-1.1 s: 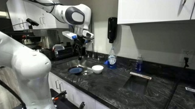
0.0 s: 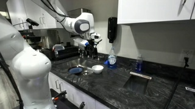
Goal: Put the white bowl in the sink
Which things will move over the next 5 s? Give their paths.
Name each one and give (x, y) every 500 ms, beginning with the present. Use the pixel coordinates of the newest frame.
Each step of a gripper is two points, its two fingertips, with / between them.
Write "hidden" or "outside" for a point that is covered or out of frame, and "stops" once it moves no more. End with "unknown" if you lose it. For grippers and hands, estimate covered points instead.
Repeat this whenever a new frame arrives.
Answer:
white bowl: (98, 69) (98, 69) (98, 69) (98, 69) (98, 69) (98, 69) (98, 69) (98, 69) (99, 69) (98, 65) (90, 60)
gripper: (94, 58)/(88, 55) (101, 59)/(95, 56) (102, 61)/(96, 58) (99, 62)/(94, 60) (98, 65)/(93, 61) (98, 67)/(92, 64) (97, 69)/(91, 66) (97, 70)/(93, 69) (96, 69)/(94, 69) (95, 64)/(94, 64) (86, 57)/(85, 57)

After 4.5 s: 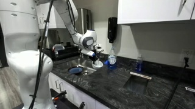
white bowl: (97, 65) (90, 60) (87, 58) (83, 59) (78, 61) (74, 63) (74, 66) (76, 67) (77, 69) stops
gripper: (94, 64)/(94, 64) (85, 57)/(85, 57) (84, 57)/(83, 56) (78, 56)/(77, 56) (72, 58)/(71, 57) (71, 61)/(71, 61) (69, 64)/(69, 64) (73, 67)/(73, 66) (73, 69)/(73, 69) (72, 69)/(72, 69) (74, 68)/(70, 69)

